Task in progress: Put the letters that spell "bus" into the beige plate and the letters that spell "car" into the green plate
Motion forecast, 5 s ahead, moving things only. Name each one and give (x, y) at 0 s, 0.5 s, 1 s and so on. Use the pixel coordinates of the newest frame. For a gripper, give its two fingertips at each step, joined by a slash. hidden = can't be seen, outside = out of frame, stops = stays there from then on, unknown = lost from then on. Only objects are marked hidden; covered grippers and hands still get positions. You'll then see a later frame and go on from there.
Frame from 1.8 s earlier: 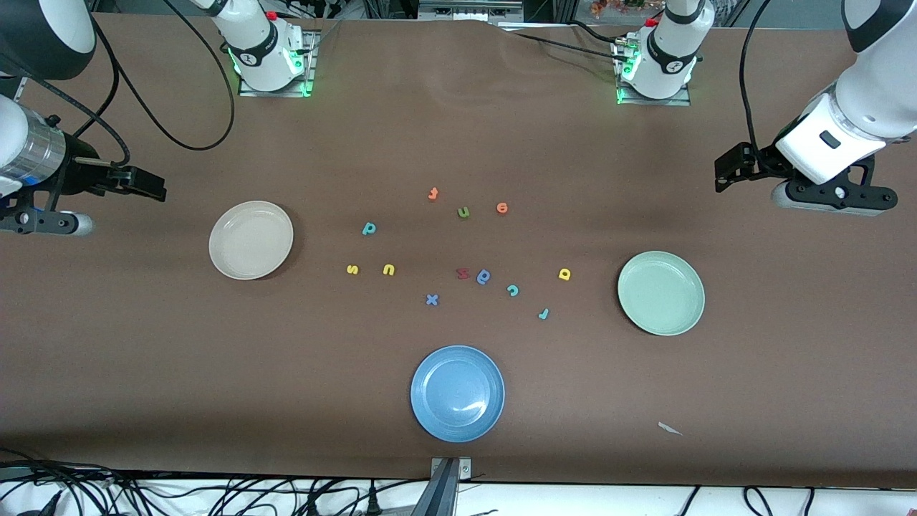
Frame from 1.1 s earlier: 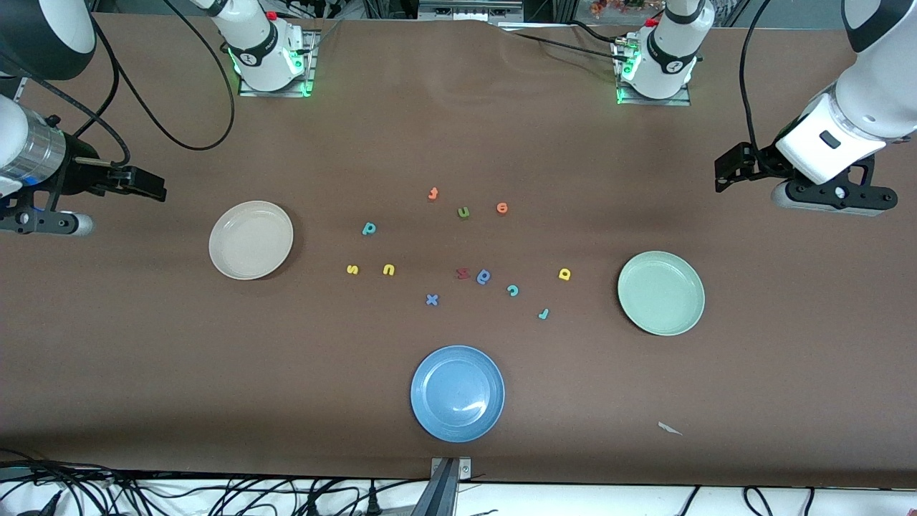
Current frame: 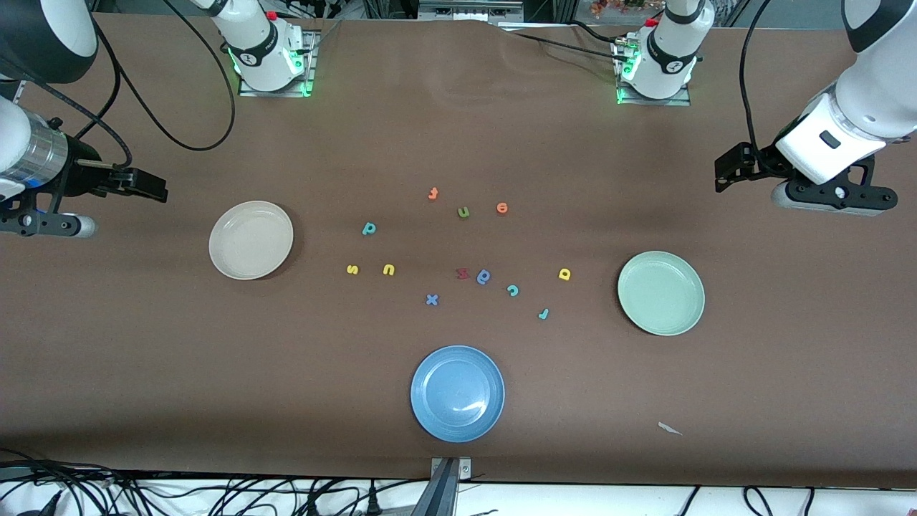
robot's left gripper: (719, 186)/(774, 192) (719, 186)/(774, 192) (719, 186)/(774, 192) (719, 186)/(774, 192) (699, 182)/(755, 191) (653, 195)/(703, 210) (580, 255)/(617, 281) (532, 278)/(558, 308) (536, 298)/(559, 326) (538, 306)/(553, 323) (541, 312)/(545, 318)
robot's right gripper: (109, 192)/(164, 197) (110, 192)/(164, 197) (110, 192)/(164, 197) (110, 192)/(164, 197) (115, 193)/(169, 198) (203, 226)/(250, 235) (294, 252)/(332, 263) (329, 270)/(362, 282) (340, 263)/(371, 276) (342, 263)/(366, 274) (345, 265)/(361, 273)

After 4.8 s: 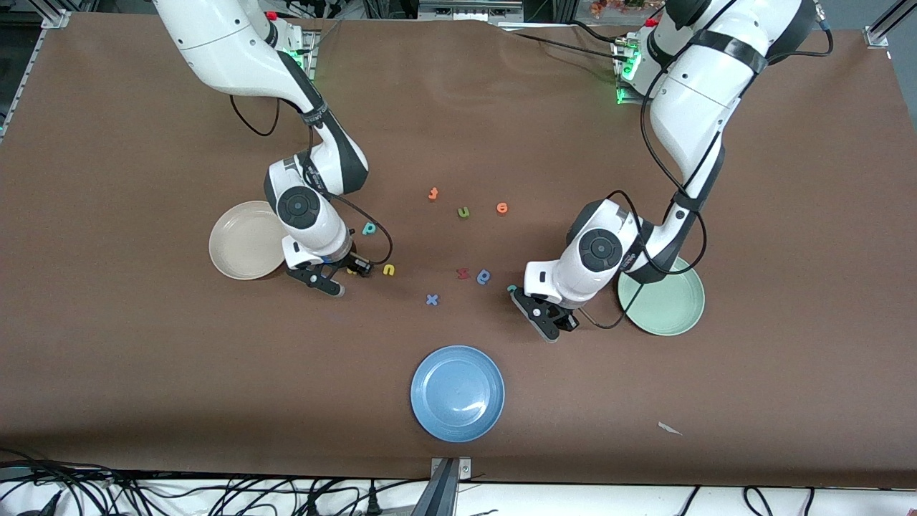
yellow letter s: (352, 269) hidden hidden hidden hidden (241, 242) (234, 248) stops
robot's left gripper: (540, 311)/(547, 319) (547, 318)/(551, 324) (618, 309)/(624, 314) (644, 295)/(650, 299) (634, 291)/(652, 305) (576, 260)/(601, 291) (562, 260)/(586, 289) (552, 260)/(575, 285) (557, 269)/(565, 278) (566, 271)/(574, 280) (632, 285)/(642, 294)
robot's right gripper: (343, 264)/(363, 273) (346, 266)/(359, 272) (346, 265)/(356, 269) (308, 261)/(319, 265) (251, 233)/(262, 235) (237, 230)/(263, 235) (294, 226)/(327, 239) (338, 222)/(367, 240) (353, 230)/(380, 247) stops

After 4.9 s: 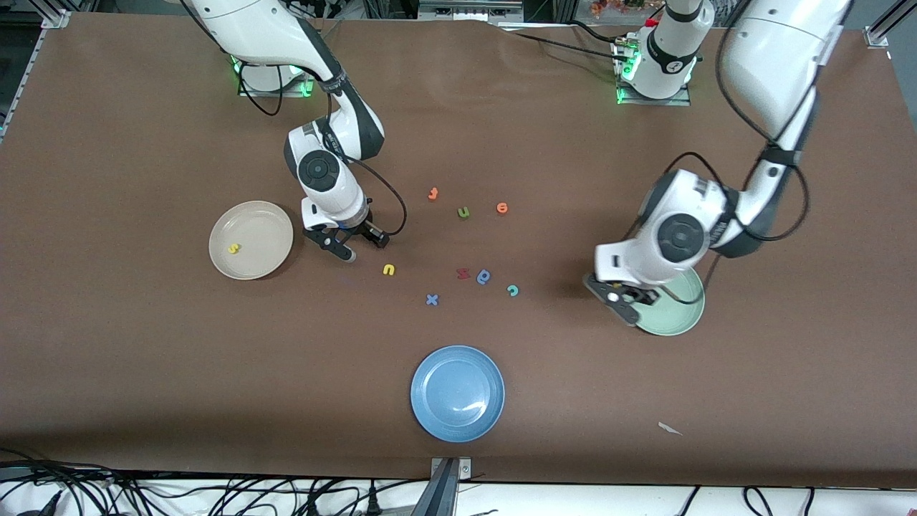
robot's left gripper: (611, 280)/(621, 289) (650, 277)/(668, 293) (609, 272)/(637, 301) (537, 257)/(565, 285) (499, 261)/(525, 287) (503, 277)/(526, 301) (510, 290)/(518, 298) (543, 296)/(551, 304) (615, 289)/(625, 296) (647, 280)/(656, 287) (645, 271)/(672, 288)
robot's right gripper: (358, 230)/(379, 244) (361, 228)/(381, 240) (365, 229)/(376, 236) (367, 227)/(375, 232) (310, 232)/(321, 235) (255, 220)/(265, 222) (239, 226)/(274, 231) (303, 247)/(338, 259) (349, 259)/(380, 277) (371, 261)/(401, 280) (377, 262)/(400, 276)

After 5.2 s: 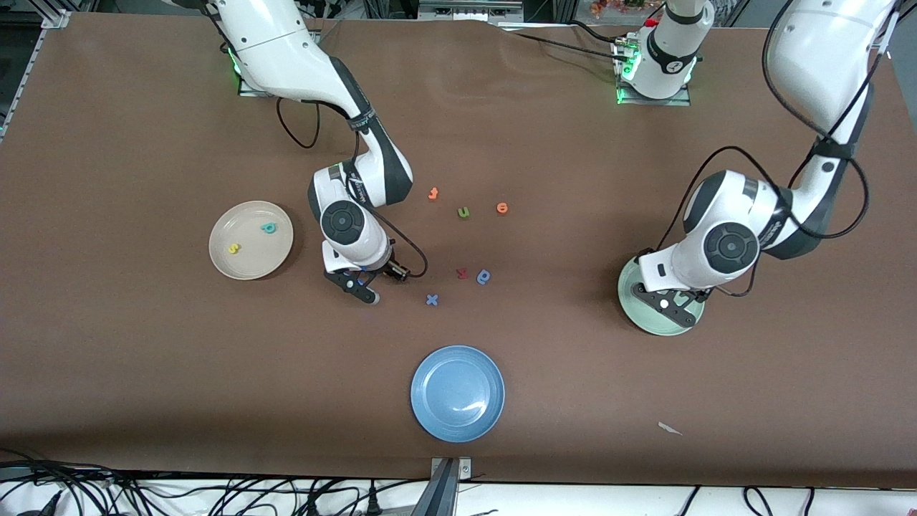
robot's left gripper: (645, 267)/(680, 289) (688, 240)/(734, 261) (747, 198)/(805, 215) (742, 184)/(797, 193) (740, 178)/(795, 184) (739, 177)/(795, 183) (739, 177)/(795, 182) (735, 176)/(791, 182) (733, 176)/(789, 181) (715, 170)/(770, 179) (711, 174)/(765, 184)
robot's right gripper: (379, 263)/(399, 276) (386, 267)/(395, 273) (366, 265)/(376, 270) (295, 240)/(306, 243) (235, 229)/(249, 231) (215, 229)/(255, 233) (205, 223)/(247, 228) (130, 159)/(180, 166) (122, 153)/(175, 157) (118, 161)/(172, 165) (117, 162)/(170, 165)

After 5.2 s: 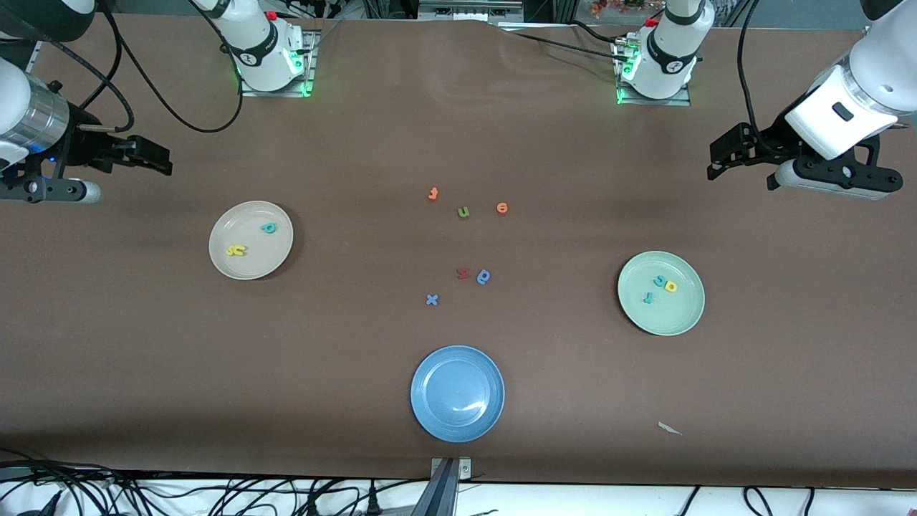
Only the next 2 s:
robot's right gripper: (114, 168)/(168, 170) (105, 195)/(161, 196) stops

